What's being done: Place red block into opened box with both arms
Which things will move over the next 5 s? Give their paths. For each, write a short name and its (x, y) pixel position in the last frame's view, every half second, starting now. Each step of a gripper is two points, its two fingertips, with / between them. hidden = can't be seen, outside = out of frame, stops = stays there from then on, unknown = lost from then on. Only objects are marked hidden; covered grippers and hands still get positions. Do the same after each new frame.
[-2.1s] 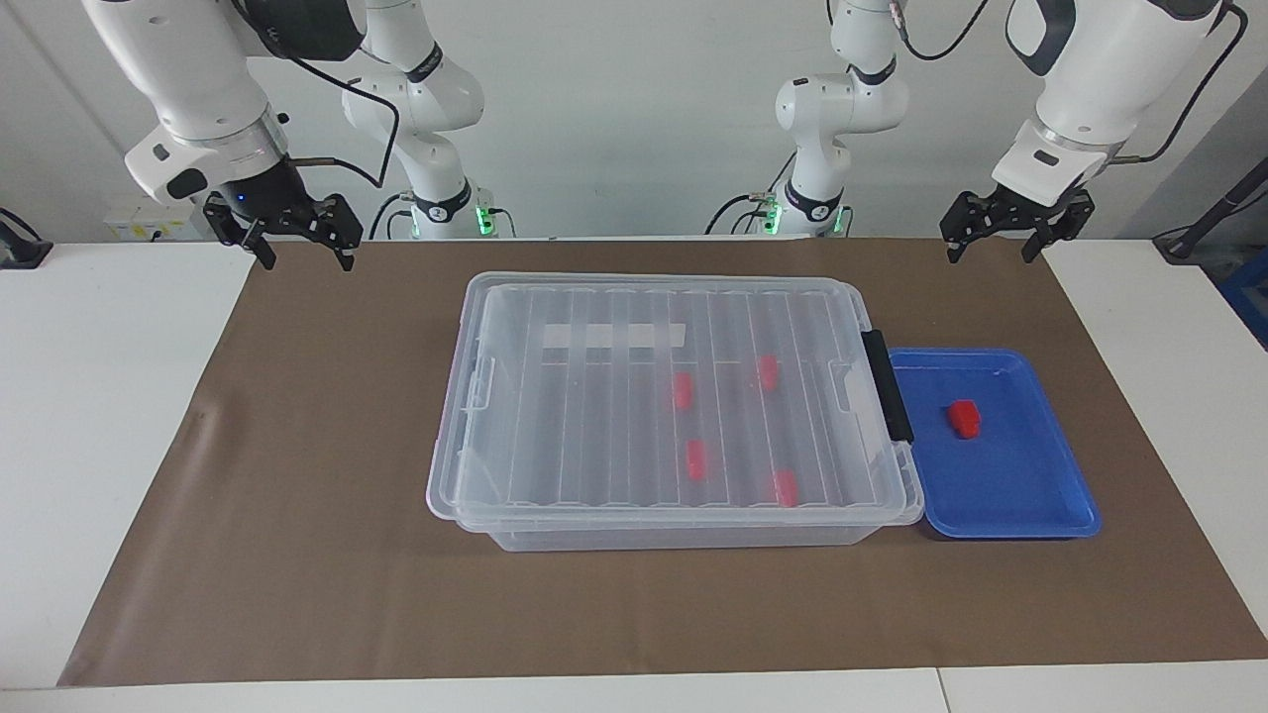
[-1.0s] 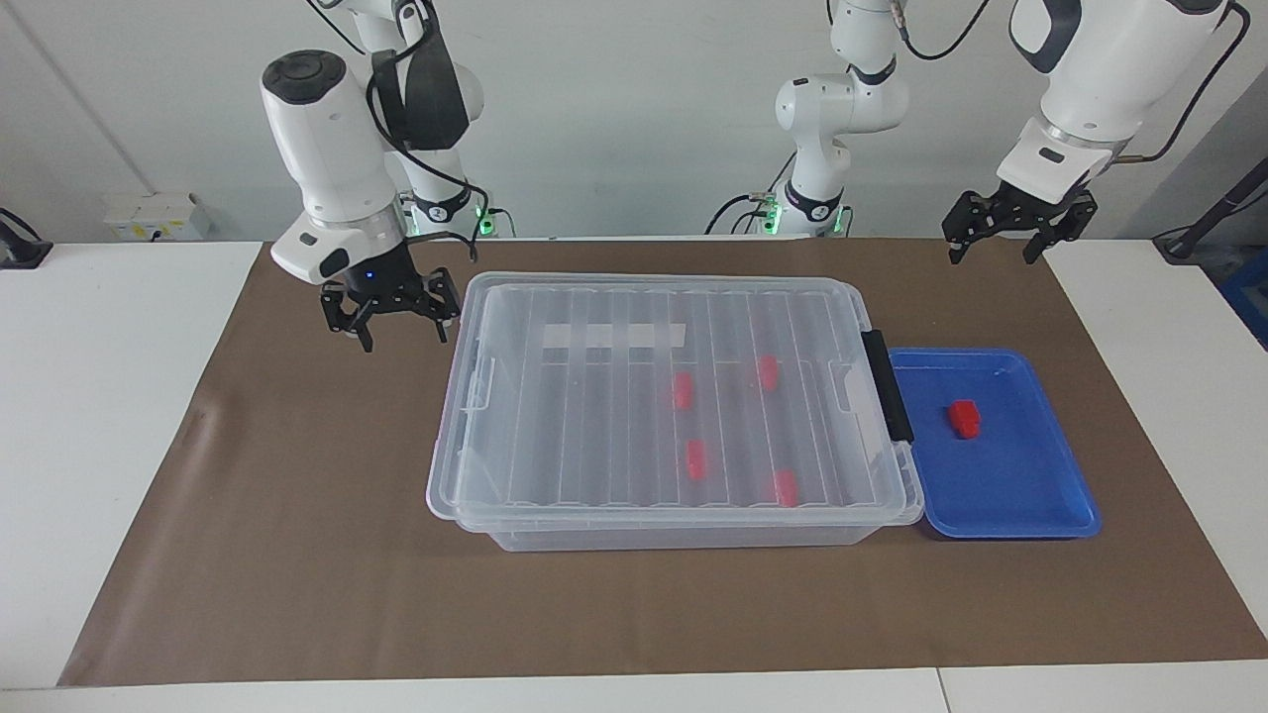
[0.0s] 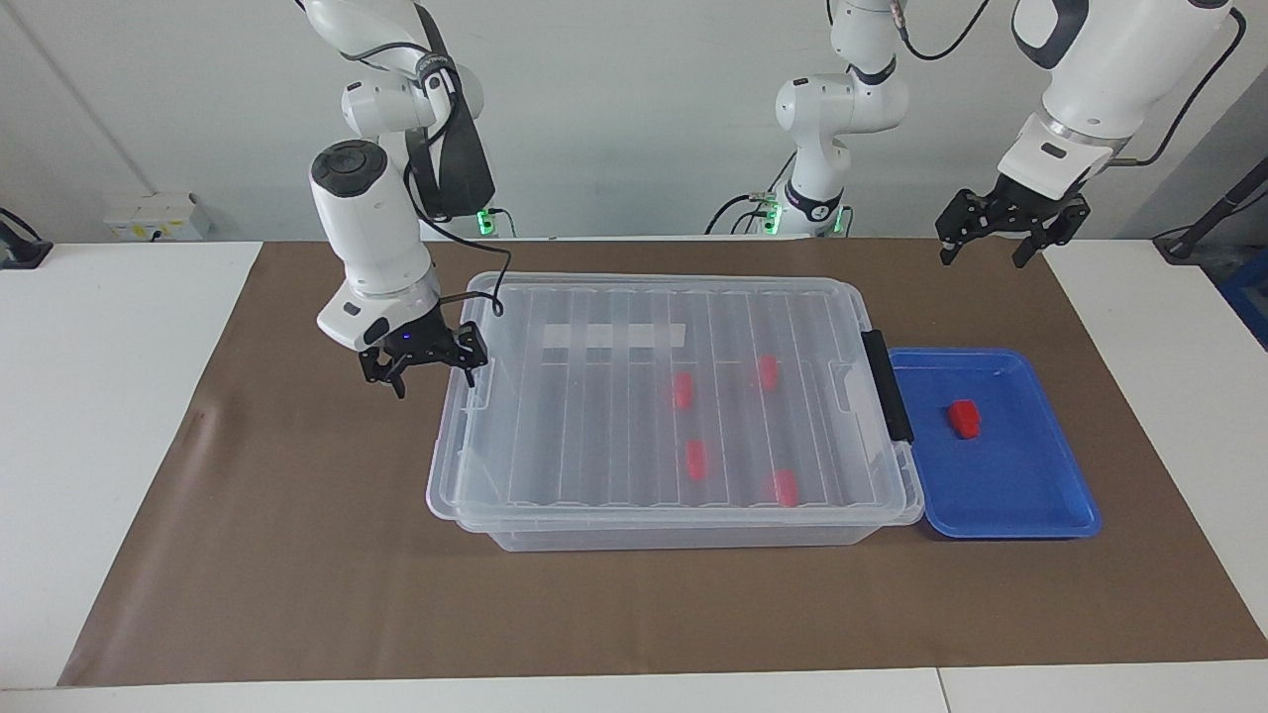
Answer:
clear plastic lid: (668, 394) (655, 394) (640, 394) (614, 394) (593, 394) (577, 394) (563, 394) (557, 394) (549, 394) (538, 393) (529, 392)
red block: (963, 418) (963, 418) (963, 418) (963, 418) (963, 418) (963, 418) (963, 418) (965, 419) (982, 413) (979, 394) (940, 373)
robot's left gripper: (951, 258)/(1019, 260) (951, 258)/(1019, 260) (981, 278)/(1047, 276) (989, 321)/(1051, 316) (980, 362)/(1038, 357) (956, 396)/(1009, 391) (953, 410)/(1004, 405) (951, 421)/(984, 418) (963, 418)/(982, 417) (975, 385)/(997, 383) (916, 366)/(935, 360)
robot's right gripper: (404, 393)/(468, 383) (387, 395)/(453, 387) (364, 397)/(432, 390) (340, 397)/(408, 393) (321, 397)/(390, 395) (298, 396)/(368, 396) (289, 395)/(359, 396) (286, 389)/(356, 391) (276, 386)/(346, 388) (259, 381)/(331, 384) (256, 380)/(328, 383)

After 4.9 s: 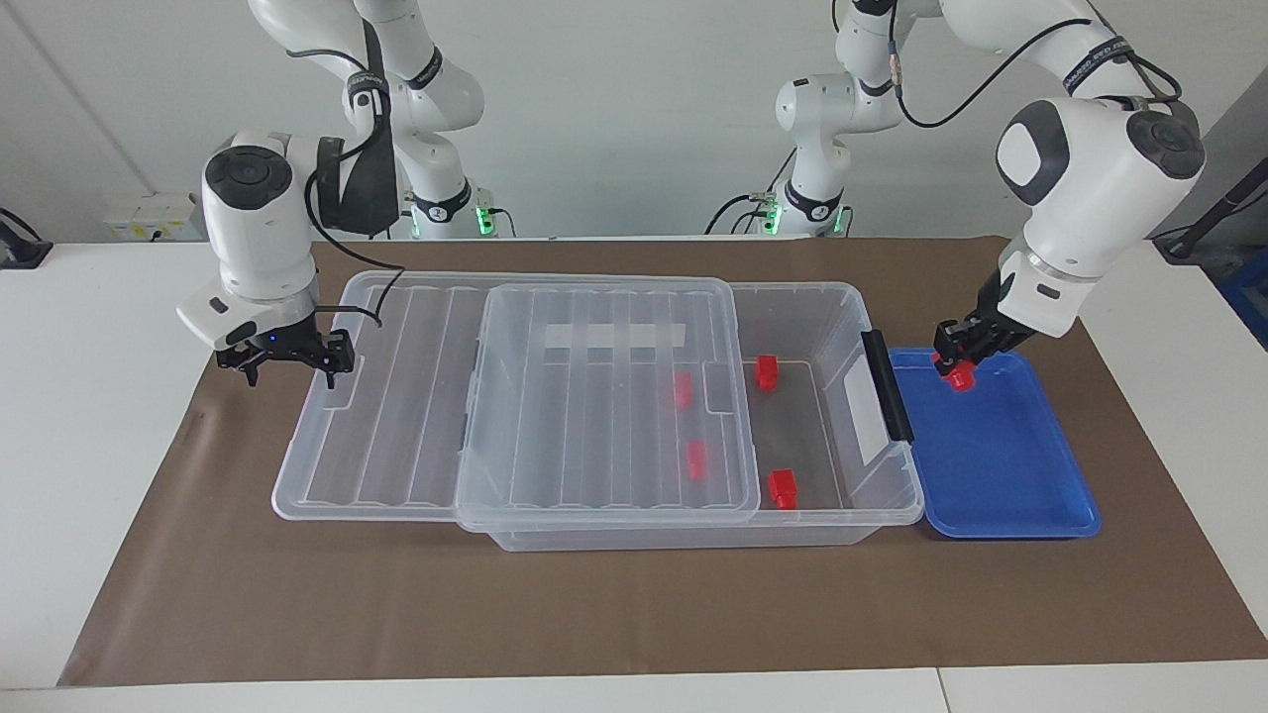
red block: (957, 372) (839, 379) (817, 403) (800, 419) (784, 431) stops
robot's left gripper: (927, 366)/(946, 361) (826, 379)/(845, 373) (804, 410)/(822, 404) (784, 425)/(802, 420) (771, 438)/(789, 433) (766, 440)/(793, 432) (753, 435)/(799, 419) (765, 412)/(813, 394) (780, 384)/(831, 364) (833, 346)/(892, 329) (924, 302)/(990, 296)
robot's right gripper: (256, 380)/(328, 383) (251, 355)/(326, 359) (267, 303)/(339, 304) (271, 265)/(342, 270) (270, 265)/(340, 270) (270, 265)/(340, 270) (270, 265)/(340, 270) (270, 265)/(340, 270) (270, 265)/(340, 270) (263, 274)/(330, 279) (260, 311)/(281, 311)

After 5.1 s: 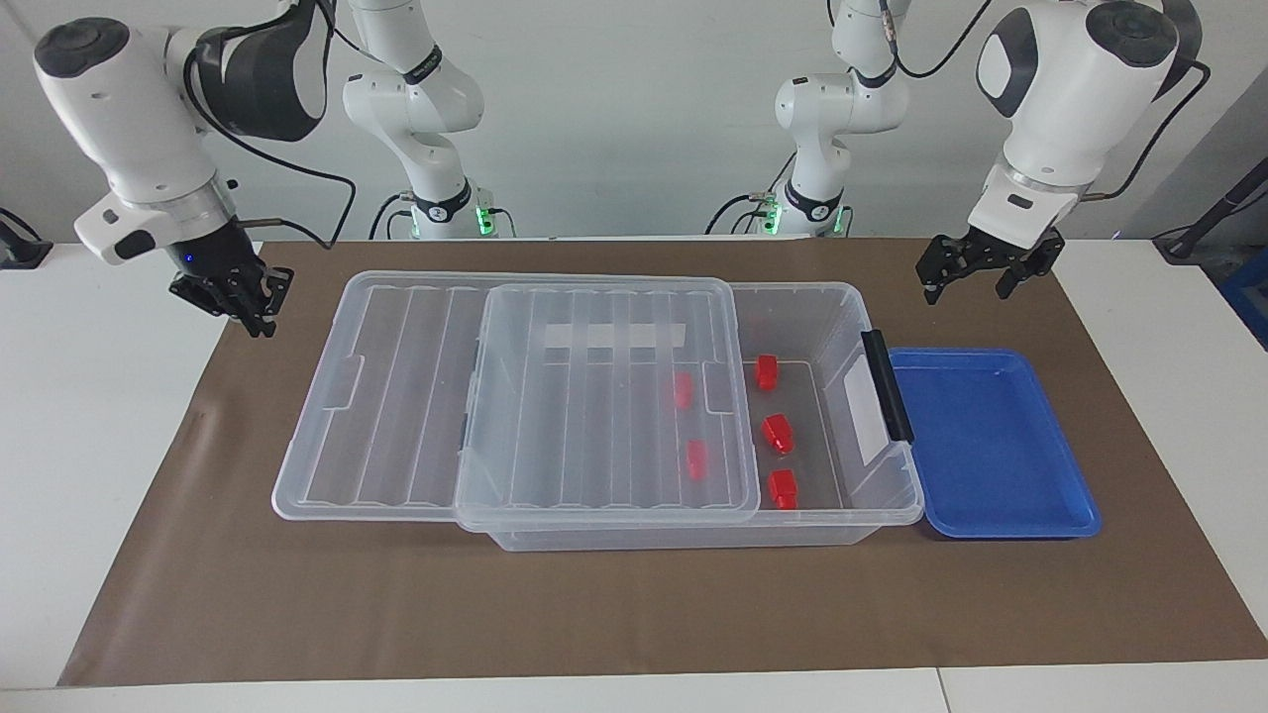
clear plastic lid: (529, 392) (529, 392) (529, 392) (538, 392) (567, 392) (590, 392) (611, 392) (639, 392) (660, 392) stops
robot's left gripper: (935, 298)/(1001, 292) (944, 269)/(1012, 263) (932, 268)/(1000, 264) (930, 268)/(997, 265) (930, 268)/(997, 265) (933, 269)/(1000, 266) (941, 279)/(1009, 275) stops
robot's right gripper: (258, 329)/(272, 328) (288, 388)/(288, 388) (289, 392)/(290, 392) (318, 395)/(318, 395) (349, 395)/(350, 395) (363, 396)/(364, 396) (383, 398)/(384, 398) (415, 397)/(416, 397) (433, 398)/(434, 398) (444, 397)/(445, 397) (446, 397)/(446, 397)

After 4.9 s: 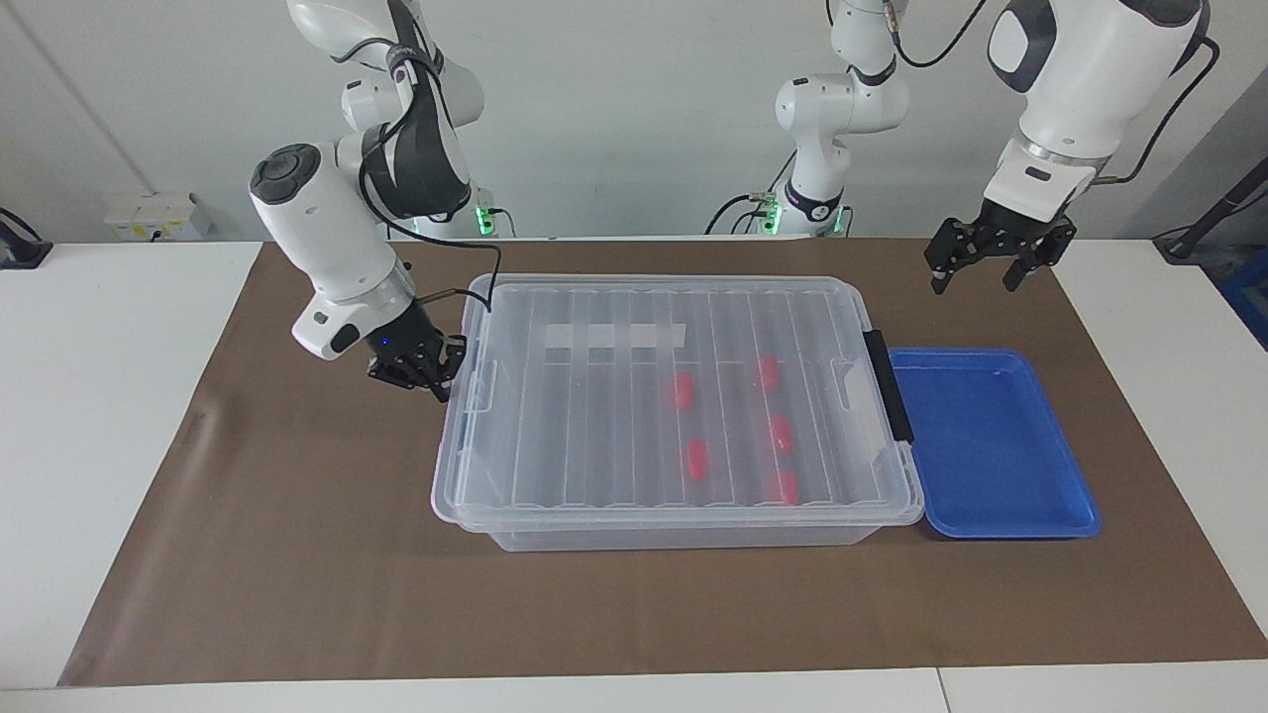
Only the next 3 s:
robot's right gripper: (446, 397)/(446, 397) (424, 399)/(425, 399) (352, 351)/(400, 347) (311, 283)/(378, 289) (295, 267)/(364, 271) (289, 267)/(358, 271) (281, 266)/(353, 269)

